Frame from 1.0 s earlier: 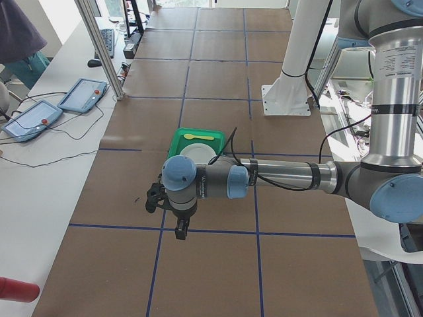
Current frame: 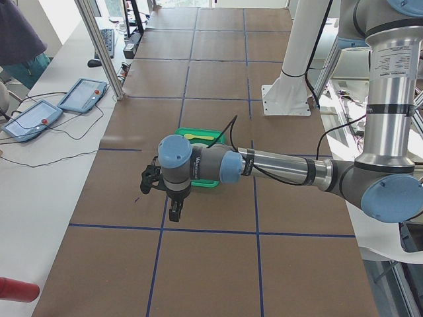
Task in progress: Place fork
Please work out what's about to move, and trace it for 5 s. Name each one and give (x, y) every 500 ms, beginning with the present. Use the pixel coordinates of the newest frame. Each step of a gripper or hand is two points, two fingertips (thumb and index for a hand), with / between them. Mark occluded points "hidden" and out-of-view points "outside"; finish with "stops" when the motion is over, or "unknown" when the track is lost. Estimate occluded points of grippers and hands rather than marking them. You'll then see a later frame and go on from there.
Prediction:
black robot gripper: (174, 221)/(175, 216) (186, 174)/(186, 170) (188, 166)/(188, 163) (189, 164)/(189, 160) (191, 165)/(191, 162) (194, 168)/(194, 164) (195, 169)/(196, 165) (197, 169)/(197, 165) (198, 166)/(198, 163) stops
human hand on the left: outside (54, 50)/(52, 56) (42, 63)/(41, 68) (28, 77)/(28, 82) (24, 81)/(25, 86) (27, 79)/(29, 84) (26, 81)/(28, 85) (24, 83)/(25, 88) stops
human hand on the right: outside (30, 9)/(32, 12) (32, 16)/(34, 20) (35, 24)/(35, 29) (35, 31)/(36, 35) outside outside outside outside outside outside

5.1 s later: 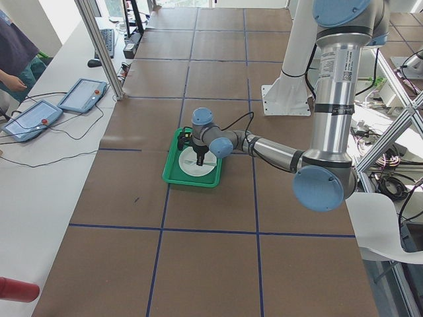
pale plastic fork: (200, 163) (197, 170) (194, 176) (192, 180) (192, 180) (192, 180) hidden hidden hidden hidden hidden
black robot gripper: (199, 166)/(200, 163) (195, 172)/(196, 169) (192, 178)/(192, 175) (183, 185)/(184, 183) (169, 194)/(172, 192) (156, 203)/(161, 201) (164, 219)/(168, 215) (174, 230)/(176, 226) (183, 242)/(184, 236) stops

